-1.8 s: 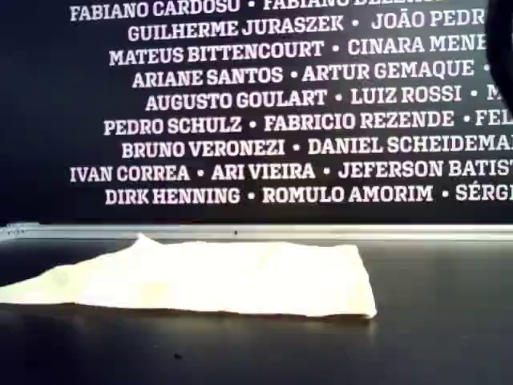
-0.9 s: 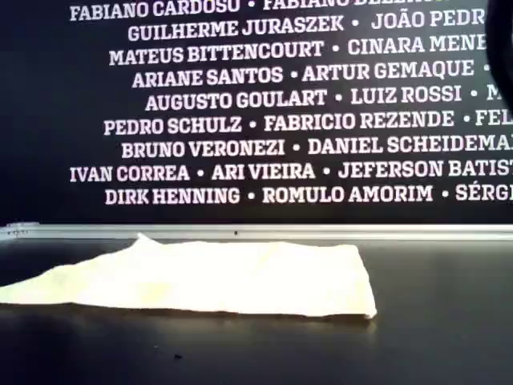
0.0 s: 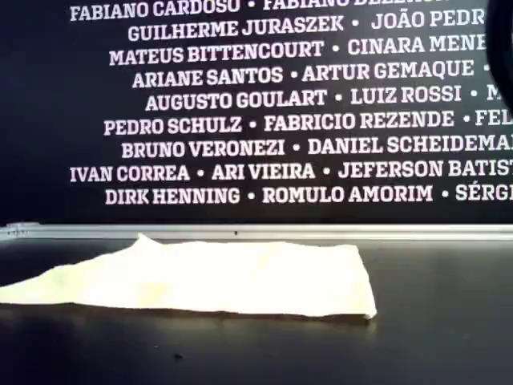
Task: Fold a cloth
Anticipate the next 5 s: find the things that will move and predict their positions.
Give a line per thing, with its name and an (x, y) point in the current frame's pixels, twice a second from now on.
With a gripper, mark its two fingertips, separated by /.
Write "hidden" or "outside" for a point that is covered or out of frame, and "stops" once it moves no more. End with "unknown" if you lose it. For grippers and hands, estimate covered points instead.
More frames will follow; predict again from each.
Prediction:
left gripper: outside outside outside outside outside outside (0, 303)/(6, 269) (3, 299)/(29, 263) (6, 298)/(40, 261) (16, 296)/(48, 260) (16, 292)/(41, 262)
right gripper: outside outside outside (424, 254)/(406, 214) (419, 289)/(398, 253) (379, 330)/(357, 293) (371, 317)/(350, 283) (371, 313)/(350, 279) (356, 313)/(335, 279) (343, 312)/(322, 278) (342, 310)/(325, 280)

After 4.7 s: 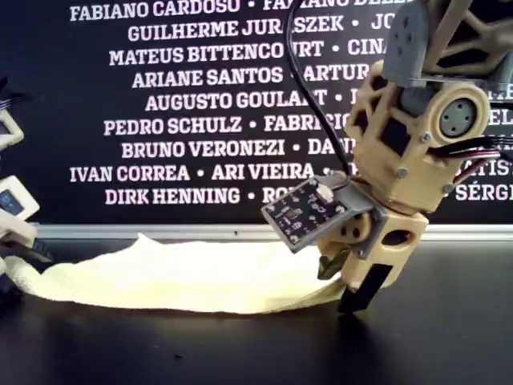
pale yellow cloth: (212, 276) (208, 277) (203, 278) (199, 278) (196, 258) (202, 245) (203, 246) (204, 247) (204, 250) (204, 257) (204, 257)
left gripper: (20, 295)/(51, 259) (13, 290)/(36, 263) (7, 284)/(21, 267) (0, 279)/(6, 270) (29, 229)/(34, 226) (87, 229)/(91, 225) (107, 228)/(112, 225) (123, 229)/(128, 226) (123, 236)/(129, 229) (125, 231)/(131, 210) (102, 175)/(110, 153)
right gripper: (341, 311)/(320, 278) (343, 309)/(328, 281) (345, 306)/(335, 285) (348, 304)/(343, 289) (325, 211)/(321, 205) (327, 206)/(324, 201) (318, 215)/(315, 211) (311, 224)/(307, 219) (309, 228)/(304, 220) (315, 225)/(305, 206) (341, 171)/(331, 151)

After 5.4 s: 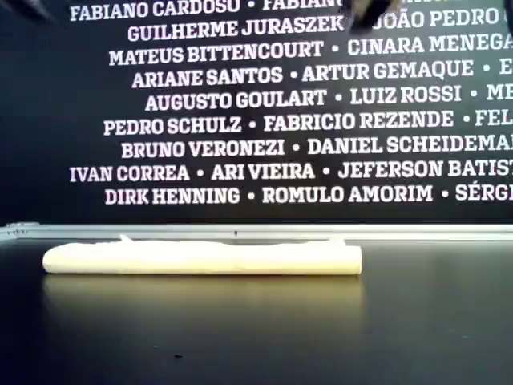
left gripper: (43, 19)/(50, 3) outside outside outside outside outside outside (25, 275)/(48, 235) (56, 273)/(73, 233) (76, 271)/(89, 235) (78, 262)/(88, 238)
right gripper: (354, 30)/(346, 11) outside (438, 27)/(433, 0) (464, 111)/(458, 91) (474, 147)/(467, 128) (443, 196)/(434, 161) (395, 243)/(383, 199) (357, 264)/(344, 223) (349, 270)/(339, 230) (344, 274)/(336, 238) (344, 264)/(337, 239)

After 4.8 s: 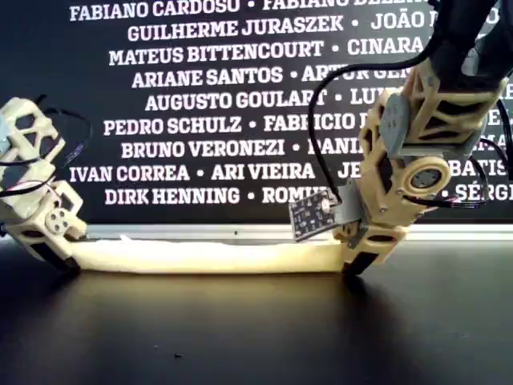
pale yellow cloth: (206, 257) (210, 246) (212, 240) (207, 252) (200, 263) (191, 266) (183, 280) (180, 281) (178, 286) stops
left gripper: (78, 270)/(90, 241) (77, 251)/(84, 232) (72, 238)/(76, 228) (48, 255)/(51, 245) (24, 270)/(28, 259) (5, 269)/(9, 258) outside outside outside outside outside
right gripper: (344, 274)/(336, 244) (345, 251)/(339, 231) (348, 236)/(343, 224) (362, 252)/(357, 239) (374, 262)/(370, 249) (382, 258)/(378, 246) (396, 270)/(384, 236) (407, 245)/(395, 205) (407, 236)/(397, 198) (410, 232)/(408, 201) (415, 235)/(420, 210)

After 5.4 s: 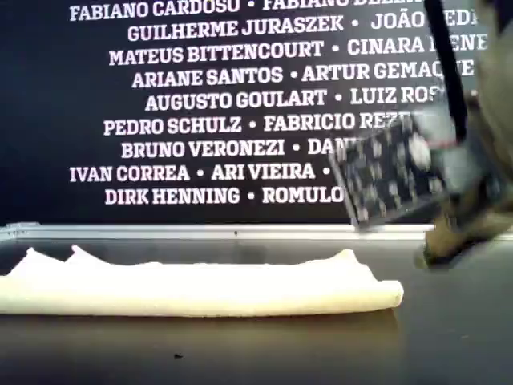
pale yellow cloth: (180, 289) (180, 289) (180, 289) (180, 289) (181, 288) (185, 277) (179, 257) (136, 265) (96, 274) (92, 282) (92, 282)
right gripper: (418, 263)/(424, 237) (407, 313)/(389, 263) (387, 313)/(372, 272) (371, 314)/(359, 282) (370, 302)/(368, 284) (357, 241)/(354, 229) (267, 174)/(261, 165) (111, 175)/(107, 168) (0, 232)/(0, 225) (0, 272)/(0, 258) (2, 236)/(0, 215)

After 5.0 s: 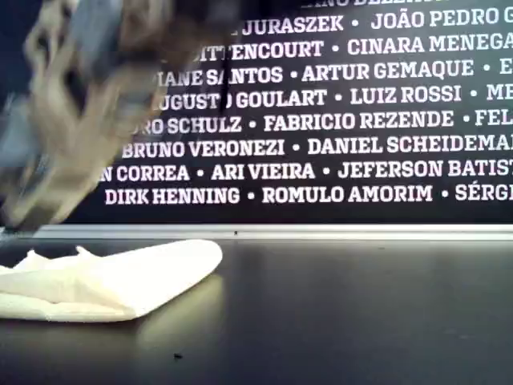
right gripper: (2, 236)/(0, 215) (285, 151)/(255, 128) (362, 76)/(348, 61) (430, 86)/(424, 72) (476, 117)/(470, 104) (498, 167)/(494, 154) (511, 242)/(511, 229) (511, 253)/(511, 240) stops

